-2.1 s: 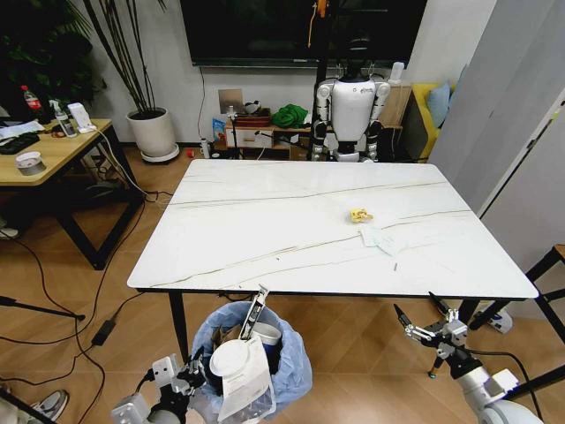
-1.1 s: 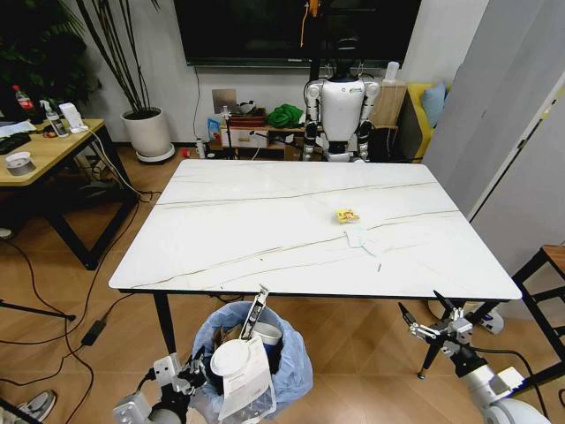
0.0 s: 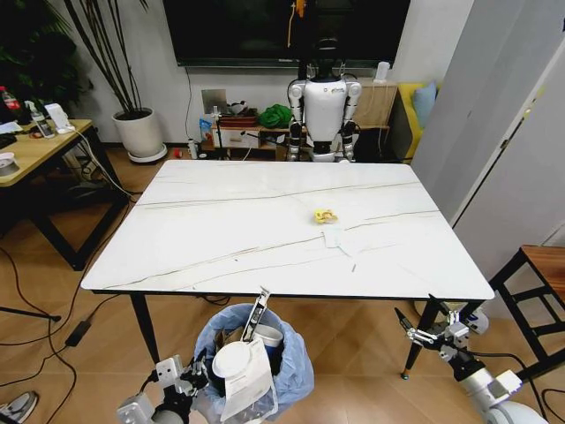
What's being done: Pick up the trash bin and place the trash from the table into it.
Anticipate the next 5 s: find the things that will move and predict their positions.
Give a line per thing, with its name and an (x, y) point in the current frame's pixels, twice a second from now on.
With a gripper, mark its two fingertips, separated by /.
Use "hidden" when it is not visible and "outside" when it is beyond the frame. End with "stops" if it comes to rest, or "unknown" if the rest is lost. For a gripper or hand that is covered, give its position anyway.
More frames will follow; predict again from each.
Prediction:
pale blue face mask: (341, 240) (328, 240) (328, 240) (328, 240) (328, 240) (328, 240) (328, 240) (328, 241) (323, 242) (298, 249) (274, 261)
yellow snack wrapper: (325, 216) (312, 216) stops
robot's right gripper: (428, 297)/(400, 310) (425, 298)/(397, 313) (405, 256)/(377, 269) (386, 239)/(362, 249) (359, 226)/(338, 235) (351, 234)/(331, 243) (347, 239)/(330, 247) (342, 242)/(336, 245) (344, 236)/(344, 236) (355, 223)/(355, 223) (292, 264)/(292, 264)

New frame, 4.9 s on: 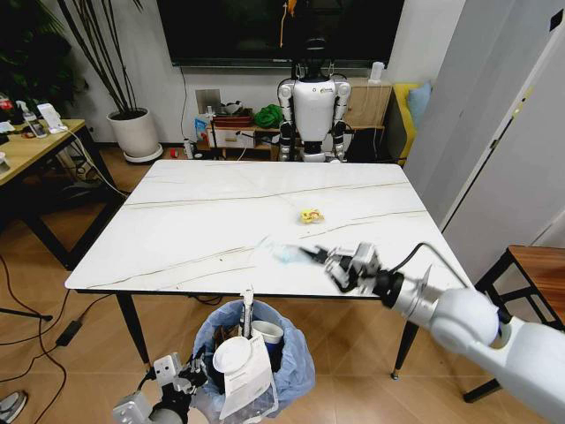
pale blue face mask: (279, 254) (255, 289) (236, 321) (234, 333) (240, 328) stops
robot's right gripper: (302, 251)/(302, 251) (272, 294)/(272, 294) (254, 310)/(254, 310) (256, 316)/(254, 325) (281, 298)/(273, 328) (306, 229)/(287, 252) (312, 216)/(291, 229) (299, 207)/(280, 219) (309, 209)/(290, 221) (314, 212)/(294, 223) (314, 215)/(296, 224)

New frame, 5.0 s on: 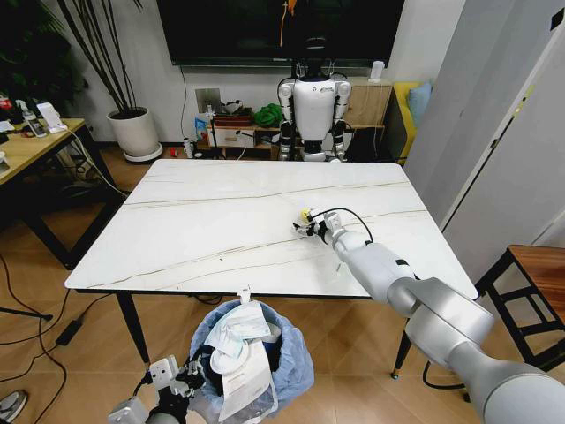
yellow snack wrapper: (312, 216) (312, 214) (312, 212) (318, 204) (297, 221) (274, 253) (263, 280) (251, 308) (252, 319) (257, 325) (261, 331)
robot's left gripper: (201, 351)/(201, 351) (202, 352)/(203, 352) (203, 351)/(203, 350) (204, 347)/(204, 347) (203, 343)/(203, 343) (201, 340)/(202, 339) (202, 337)/(202, 337) (202, 339)/(202, 339) stops
robot's right gripper: (314, 215)/(296, 224) (313, 217)/(306, 221) (310, 221)/(310, 221) (315, 209)/(315, 209) (295, 229)/(295, 229) (258, 299)/(258, 299) (243, 324)/(243, 324) (251, 318)/(250, 329) (263, 305)/(260, 340) (273, 301)/(270, 344) (285, 272)/(274, 308)

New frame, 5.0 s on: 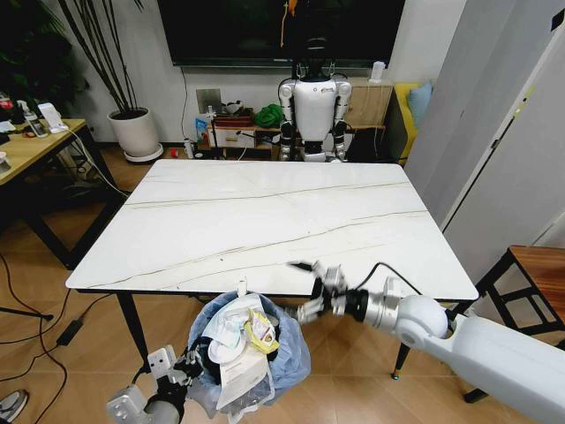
trash bin with blue liner: (249, 353) (247, 355) (245, 356) (243, 356) (243, 356) (238, 358) (231, 360) (219, 360) (209, 361) (216, 363) (224, 367)
pale blue face mask: (232, 320) (231, 322) (231, 324) (229, 324) (229, 324) (226, 326) (222, 329) (213, 330) (206, 332) (211, 334) (216, 337)
yellow snack wrapper: (261, 331) (261, 334) (260, 337) (258, 338) (258, 338) (257, 343) (253, 347) (243, 348) (236, 348) (242, 350) (247, 353)
robot's left gripper: (199, 341)/(199, 341) (200, 341)/(200, 341) (199, 342)/(199, 342) (193, 343)/(193, 343) (194, 342)/(195, 342) (194, 343)/(194, 343) (184, 345)/(184, 345) (171, 343)/(172, 343) (165, 345)/(165, 345) (175, 352)/(175, 352) (179, 355)/(179, 355)
robot's right gripper: (285, 272)/(274, 308) (350, 224)/(328, 238) (408, 224)/(381, 233) (483, 246)/(449, 250) (509, 286)/(470, 290) (520, 306)/(479, 311) stops

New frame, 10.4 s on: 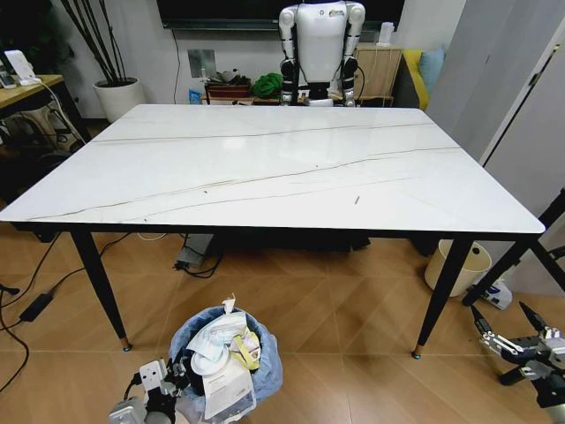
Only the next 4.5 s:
trash bin with blue liner: (226, 364) (226, 363) (229, 362) (230, 360) (232, 359) (233, 357) (234, 354) stops
pale blue face mask: (217, 335) (217, 333) (218, 332) (218, 330) (217, 328) (217, 326) (218, 324) stops
yellow snack wrapper: (246, 349) (246, 347) (247, 345) (246, 342) (245, 339) (245, 336) stops
robot's left gripper: (181, 353)/(181, 353) (181, 352)/(182, 352) (183, 353)/(184, 353) (185, 351)/(185, 351) (188, 355)/(188, 355) (188, 354)/(188, 354) (189, 350)/(189, 349) (190, 348)/(190, 348) (190, 343)/(190, 343) (189, 341)/(189, 340)

